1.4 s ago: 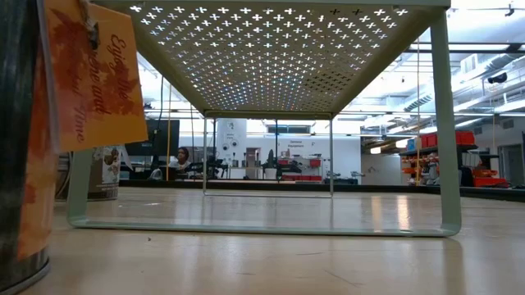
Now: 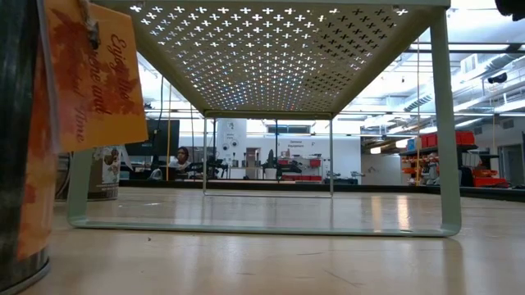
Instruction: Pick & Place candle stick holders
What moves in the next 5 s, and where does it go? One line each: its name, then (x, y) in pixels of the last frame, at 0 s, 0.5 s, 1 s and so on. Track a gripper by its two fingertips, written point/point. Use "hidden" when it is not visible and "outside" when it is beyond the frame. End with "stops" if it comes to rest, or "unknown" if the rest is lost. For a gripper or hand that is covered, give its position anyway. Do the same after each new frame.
robot's left gripper: outside outside outside outside (175, 11)/outside (112, 46)/(80, 42) (118, 31)/(88, 38) (127, 14)/(97, 18) (92, 49)/(54, 54) (59, 34)/(8, 36) (33, 61)/outside
robot's right gripper: outside outside outside outside outside outside/(387, 10) outside/(388, 8) outside/(376, 2) outside outside outside

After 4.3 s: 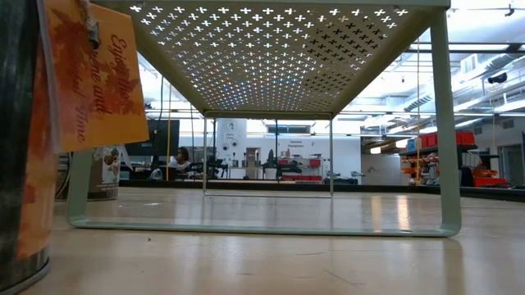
beige candle holder: (39, 168) (39, 168) (39, 168) (40, 168) (41, 168) (42, 169) (44, 169) (47, 169) (49, 170) (50, 146) hidden
robot's left gripper: (71, 40)/(24, 43) (30, 42)/outside (60, 60)/outside (46, 84)/outside (35, 114)/outside (46, 141)/outside (51, 162)/outside (48, 161)/outside (78, 154)/outside (67, 143)/outside (78, 109)/outside

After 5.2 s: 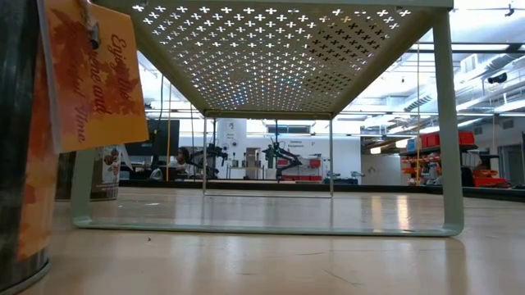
beige candle holder: hidden hidden hidden hidden hidden hidden (197, 53) (224, 63) (222, 67) stops
robot's left gripper: (86, 90)/outside (105, 20)/outside outside outside outside (196, 26)/outside (220, 52)/(216, 29) (241, 69)/(240, 48) (241, 73)/(240, 51) stops

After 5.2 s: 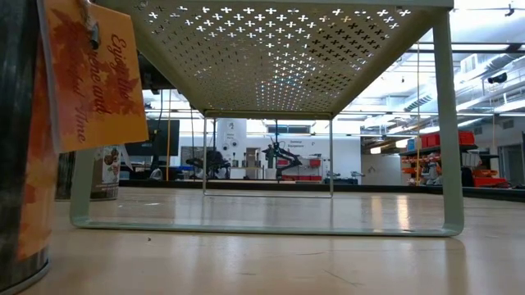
robot's left gripper: (240, 75)/(241, 50) (241, 74)/(240, 47) (242, 75)/(238, 47) (242, 74)/(237, 46) (242, 74)/(237, 46) (242, 76)/(237, 49) (242, 75)/(237, 51) (242, 77)/(238, 56) (242, 77)/(237, 56) (234, 76)/(229, 55) (221, 74)/(216, 54)

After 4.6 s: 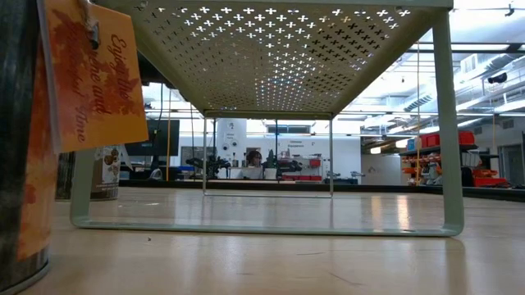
robot's left gripper: (233, 75)/(228, 55) (219, 75)/(213, 54) (185, 69)/(169, 43) (145, 68)/(115, 39) (135, 84)/(101, 50) (127, 96)/(103, 56) (114, 89)/(102, 60) (75, 88)/(50, 53) (107, 106)/(88, 78) (106, 112)/(87, 89) (110, 131)/(89, 114)

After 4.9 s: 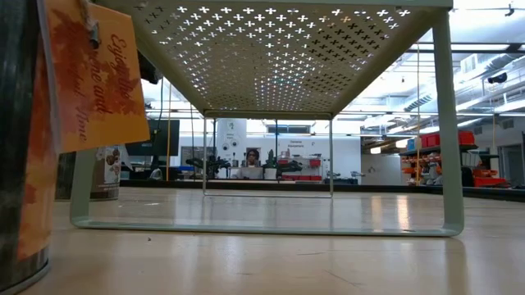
candle jar with brown and white label: (87, 160) (85, 160) (84, 161) (83, 161) (82, 161) (80, 161) (88, 161) (90, 160) hidden hidden (139, 29)
robot's left gripper: (107, 131)/(86, 114) (108, 130)/(86, 111) (106, 136)/(82, 118) (106, 140)/(82, 123) (101, 146)/(76, 133) (99, 146)/(74, 131) (104, 146)/(94, 134) (109, 145)/(98, 137) (105, 121)/(87, 111) (124, 42)/(97, 10) (149, 24)/outside

